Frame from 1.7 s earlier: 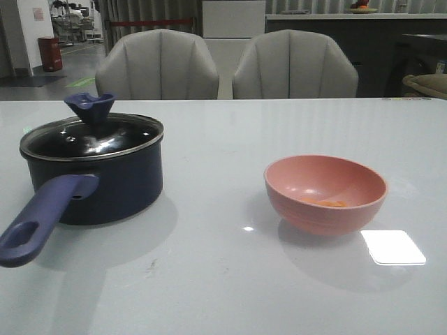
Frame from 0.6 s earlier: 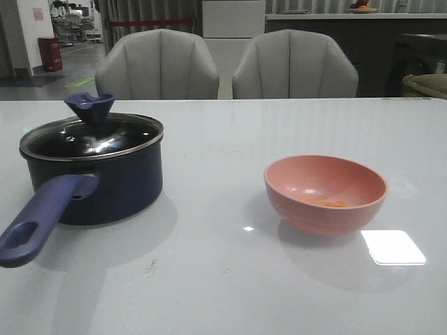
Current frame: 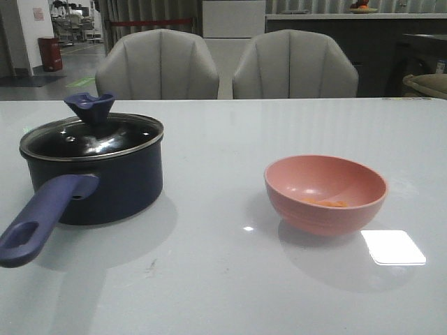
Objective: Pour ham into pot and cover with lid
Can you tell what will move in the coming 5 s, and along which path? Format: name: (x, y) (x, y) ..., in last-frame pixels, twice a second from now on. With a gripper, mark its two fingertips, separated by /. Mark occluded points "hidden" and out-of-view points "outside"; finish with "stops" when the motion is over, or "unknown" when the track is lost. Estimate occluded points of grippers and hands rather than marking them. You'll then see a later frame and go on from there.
glass lid with blue knob: (92, 133) (92, 133) (92, 133) (92, 133) (92, 133) (92, 133) (90, 131) (68, 96) (21, 61) (3, 148) (4, 202)
robot's left gripper: outside outside outside (43, 30)/(92, 26) (100, 74)/(143, 76) (113, 105)/(158, 107) (117, 112)/(151, 114) (100, 77)/(134, 81) outside/(35, 23) outside outside/(3, 200)

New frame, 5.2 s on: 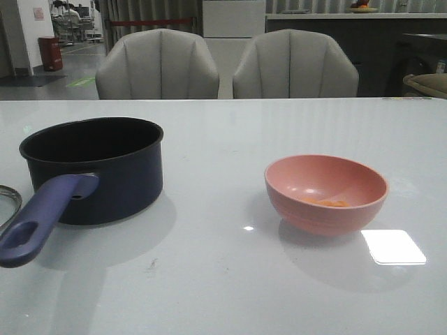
pink bowl: (326, 194) (326, 194) (326, 194) (326, 194) (326, 194) (326, 194) (326, 194) (326, 194) (297, 171) (217, 111) (142, 63)
orange ham slices: (325, 204) (325, 204) (325, 204) (325, 204) (325, 204) (325, 204) (325, 204) (325, 204) (298, 183) (223, 125) (149, 82)
robot's left gripper: outside/(7, 203) outside/(13, 183) outside outside outside outside outside outside outside stops
robot's right gripper: outside outside outside outside outside outside outside (367, 160)/(405, 160) (351, 181)/(366, 181) (307, 107)/(319, 107) (165, 57)/(178, 56)

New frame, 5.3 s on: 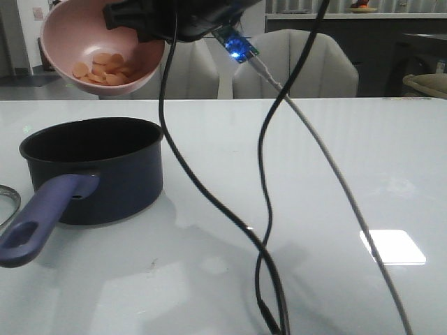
pink bowl: (103, 45) (91, 56) (80, 46) (69, 36) (137, 71) (226, 118) (316, 165) (307, 192) (305, 198) stops
orange ham slices: (107, 70) (110, 96) hidden hidden hidden hidden hidden hidden hidden hidden hidden
robot's right gripper: (142, 36)/(154, 35) (114, 27)/(124, 18) (92, 48)/(95, 33) (112, 21)/(126, 18) outside (294, 57)/(305, 56) (346, 152)/(359, 153) (323, 174)/(357, 176) (368, 82)/(414, 82) outside outside

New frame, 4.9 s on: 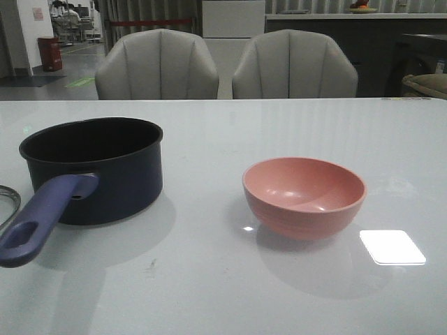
glass lid with blue knob: (4, 206) (4, 206) (4, 206) (4, 206) (4, 202) (4, 192) (4, 183) (10, 141) (35, 95) (95, 116) (91, 124)
robot's left gripper: outside outside outside outside outside outside/(8, 188) outside/(5, 189) outside/(2, 88) (71, 69)/(104, 67) (124, 98)/(153, 98) (117, 103)/(147, 104)

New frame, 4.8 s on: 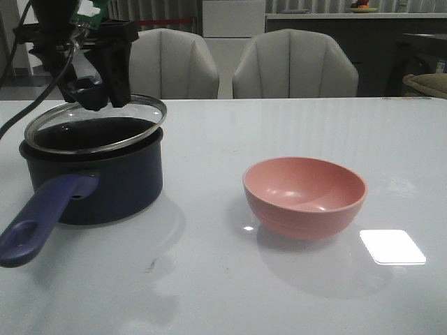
glass lid with blue knob: (95, 121) (85, 128) (89, 133) stops
robot's left gripper: (124, 100)/(153, 100) (117, 104)/(146, 104) (123, 111)/(153, 112) (124, 113)/(159, 114) (124, 94)/(160, 95) outside outside outside outside outside outside

